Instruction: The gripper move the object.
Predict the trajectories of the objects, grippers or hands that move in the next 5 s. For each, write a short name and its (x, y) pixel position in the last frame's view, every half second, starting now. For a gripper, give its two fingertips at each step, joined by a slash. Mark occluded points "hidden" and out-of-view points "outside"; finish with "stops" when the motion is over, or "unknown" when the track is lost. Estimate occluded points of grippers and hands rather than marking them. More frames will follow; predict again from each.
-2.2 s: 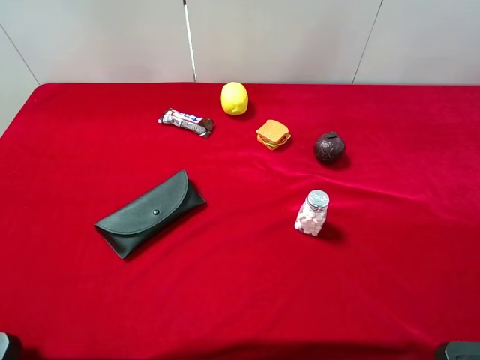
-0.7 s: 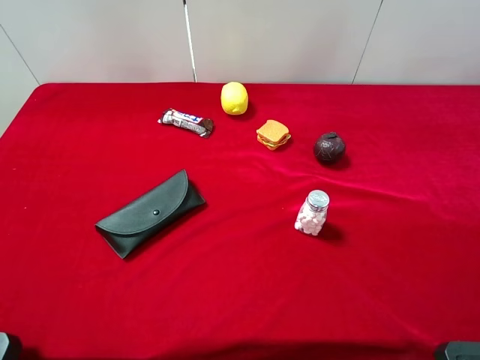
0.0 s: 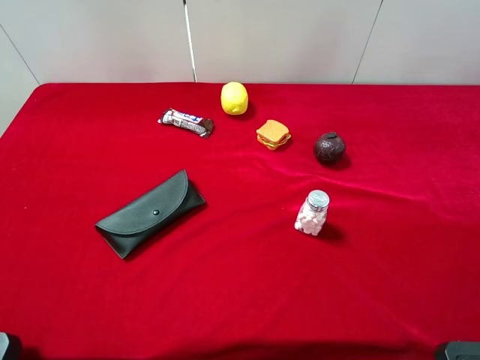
black robot gripper: outside outside outside outside outside (398, 174)/(395, 160) (356, 177)/(353, 165) (329, 190)/(326, 179) (319, 201)/(319, 189) (302, 207)/(302, 195) (298, 220)/(298, 206)

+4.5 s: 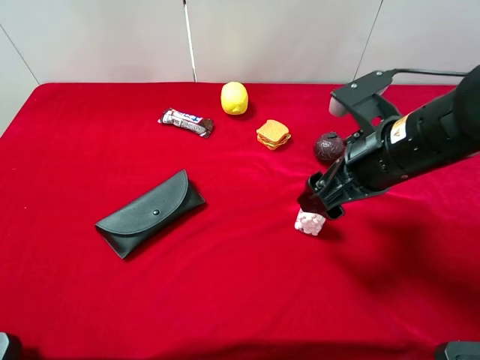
clear jar of pink candies with silver lid: (312, 213) (312, 213) (312, 213) (312, 213) (312, 213) (312, 213) (313, 213) (313, 213) (310, 204) (296, 162) (282, 119)
black robot gripper: (301, 207)/(301, 196) (298, 221)/(298, 206) (296, 226)/(297, 209) (294, 231)/(296, 211) (295, 231)/(299, 211) (296, 230)/(303, 211) (297, 229)/(306, 211) (297, 229)/(306, 211) (293, 218)/(304, 202) (282, 174)/(293, 162) (270, 130)/(283, 121)

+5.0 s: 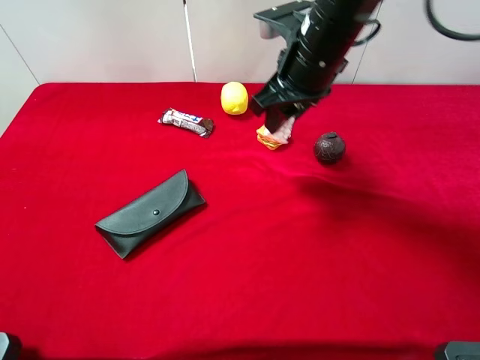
clear jar of pink candies with silver lid: (282, 119) (279, 105) (275, 90) (275, 79) (292, 84) (295, 87) (293, 95) (292, 98) stops
black robot gripper: (270, 130)/(283, 121) (268, 115)/(281, 108) (266, 100)/(278, 94) (267, 90)/(280, 84) (283, 95)/(295, 89) (287, 99)/(299, 93) (285, 108)/(297, 101) (285, 111)/(297, 103) (281, 112)/(299, 101) (277, 113)/(301, 97) (275, 105)/(301, 89)

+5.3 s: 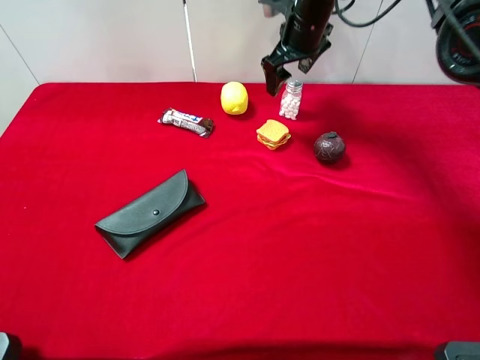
black robot gripper: (271, 94)/(299, 78) (257, 50)/(279, 29) (296, 70)/(307, 57) (364, 144)/(362, 131) (415, 226)/(410, 211) (452, 267)/(447, 251) outside outside outside outside outside

